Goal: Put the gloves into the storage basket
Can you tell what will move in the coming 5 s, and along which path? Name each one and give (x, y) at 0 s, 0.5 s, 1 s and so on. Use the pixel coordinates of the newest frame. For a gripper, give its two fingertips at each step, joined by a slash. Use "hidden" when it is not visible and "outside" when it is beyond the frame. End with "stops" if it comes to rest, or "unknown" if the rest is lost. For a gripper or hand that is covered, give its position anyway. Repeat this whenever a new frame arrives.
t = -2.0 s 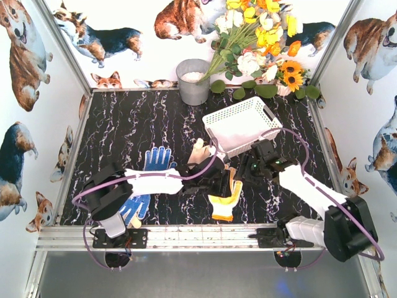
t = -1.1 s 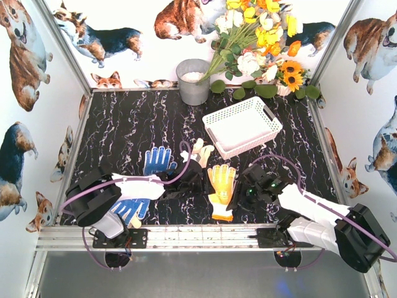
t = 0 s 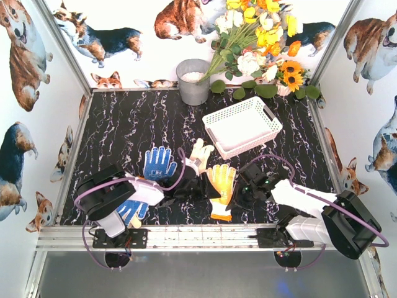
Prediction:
yellow and white glove: (222, 192) (222, 192) (221, 191) (221, 189) (220, 186) (219, 185) (220, 188) (220, 189) (223, 183) (227, 159) (236, 139)
robot's left gripper: (215, 198)/(220, 196) (217, 201)/(222, 199) (218, 209)/(223, 207) (219, 210)/(219, 209) (220, 200)/(221, 200) (222, 198)/(222, 198) (223, 200)/(223, 200) (222, 201)/(223, 201) (219, 187)/(219, 187) (220, 156)/(220, 156) (231, 135)/(231, 135)
robot's right gripper: (227, 209)/(230, 210) (227, 209)/(230, 210) (228, 208)/(230, 209) (227, 203)/(233, 207) (228, 188)/(239, 198) (222, 188)/(230, 201) (221, 188)/(227, 198) (223, 190)/(223, 192) (225, 176)/(225, 177) (230, 149)/(231, 149) (241, 135)/(242, 136)

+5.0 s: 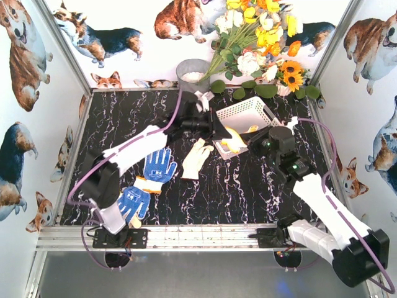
yellow and white glove: (236, 139) (241, 124) (241, 117) (237, 124) (234, 133) (233, 136) (234, 140) (238, 147) (238, 150) (239, 152) (236, 144)
white perforated storage basket: (243, 127) (243, 127) (243, 127) (241, 127) (236, 128) (236, 128) (238, 131) (244, 138) (246, 141) (246, 140) (244, 134)
robot's left gripper: (230, 136)/(231, 136) (234, 122)/(235, 121) (236, 115)/(236, 115) (229, 122)/(231, 121) (215, 113)/(224, 110) (203, 104)/(217, 104) (203, 124)/(215, 124) (213, 142)/(224, 144) (208, 148)/(220, 152) (210, 143)/(223, 149) (211, 142)/(225, 147)
robot's right gripper: (240, 136)/(241, 137) (248, 120)/(248, 120) (246, 111)/(246, 112) (242, 118)/(243, 118) (242, 130)/(242, 130) (240, 131)/(241, 132) (243, 135)/(243, 136) (244, 140)/(245, 140) (243, 142)/(243, 143) (248, 151)/(249, 151) (245, 144)/(246, 145)

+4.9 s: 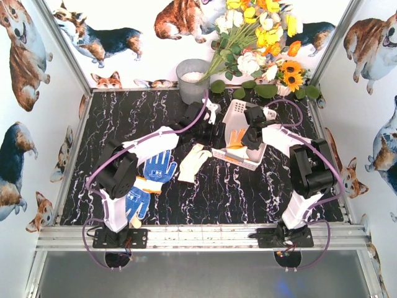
yellow and white glove: (236, 145) (236, 140) (237, 137) (243, 131) (245, 132) (245, 136) (244, 140) (241, 137) (243, 139) stops
robot's left gripper: (211, 141)/(225, 145) (209, 143)/(223, 147) (206, 139)/(221, 143) (215, 123)/(233, 133) (226, 130)/(243, 148) (232, 143)/(247, 164) (234, 136)/(248, 154) (228, 129)/(236, 137) (226, 131)/(235, 140) (233, 134)/(236, 137) (234, 138)/(236, 141)
robot's right gripper: (246, 146)/(246, 146) (242, 135)/(243, 136) (239, 130)/(240, 131) (246, 116)/(246, 117) (252, 129)/(252, 130) (248, 136)/(248, 137) (245, 136)/(245, 137) stops

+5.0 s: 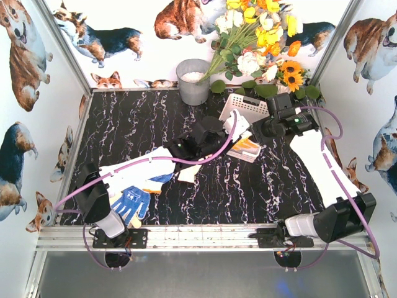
yellow and white glove: (244, 140) (244, 129) (248, 117) (250, 111) (246, 117) (241, 124) (235, 133) (236, 131) stops
robot's left gripper: (234, 138)/(236, 141) (234, 124)/(234, 125) (232, 112)/(232, 113) (237, 104)/(237, 105) (235, 116)/(235, 116) (234, 125)/(234, 126) (233, 124)/(240, 137) (226, 110)/(240, 124) (218, 109)/(233, 120) (203, 119)/(220, 126) (191, 124)/(210, 129)
robot's right gripper: (245, 135)/(245, 136) (242, 124)/(242, 125) (240, 112)/(241, 112) (243, 103)/(243, 103) (242, 112)/(242, 113) (241, 122)/(242, 122) (239, 128)/(240, 129) (239, 131)/(242, 133) (242, 129)/(250, 133) (239, 131)/(243, 132) (229, 135)/(231, 135)

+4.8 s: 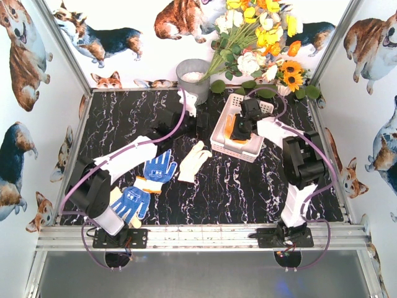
yellow and white glove: (236, 129) (238, 129) (242, 128) stops
cream glove: (194, 162) (194, 162) (194, 162) (194, 162) (194, 162) (194, 162) (195, 163) (198, 166) (201, 169) stops
robot's left gripper: (193, 123)/(211, 129) (190, 125)/(208, 130) (187, 128)/(205, 132) (173, 130)/(193, 132) (156, 165)/(173, 164) (171, 183)/(180, 180) (180, 180)/(184, 179) (202, 191)/(202, 191) (203, 188)/(203, 188) (180, 181)/(185, 180) (176, 181)/(181, 180)
robot's right gripper: (231, 137)/(233, 138) (230, 136)/(231, 137) (235, 133)/(236, 134) (235, 123)/(241, 126) (248, 132)/(256, 135) (250, 161)/(259, 165) (251, 166)/(259, 171) (245, 170)/(252, 174) (237, 177)/(245, 179) (209, 181)/(218, 179) (207, 184)/(214, 182)

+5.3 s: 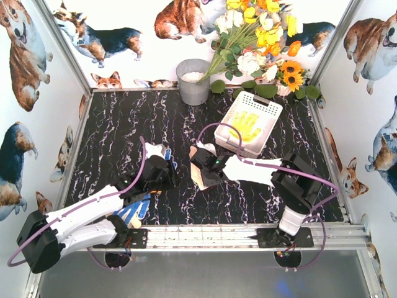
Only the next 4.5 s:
cream glove: (201, 169) (207, 160) (208, 169) (208, 173) (207, 173) (208, 182) (203, 174) (199, 161) (202, 166) (204, 180)
robot's left gripper: (175, 180)/(180, 180) (172, 169)/(180, 173) (189, 170)/(201, 184) (201, 171)/(208, 181) (205, 169)/(205, 169) (208, 170)/(208, 170) (206, 170)/(206, 170) (199, 144)/(199, 144) (199, 178)/(199, 178) (202, 197)/(202, 197)
robot's right gripper: (209, 183)/(212, 182) (213, 170)/(213, 170) (213, 171)/(213, 171) (209, 173)/(209, 173) (216, 166)/(224, 167) (211, 174)/(220, 168) (209, 169)/(209, 169) (202, 146)/(202, 146) (204, 179)/(205, 179) (206, 197)/(206, 197)

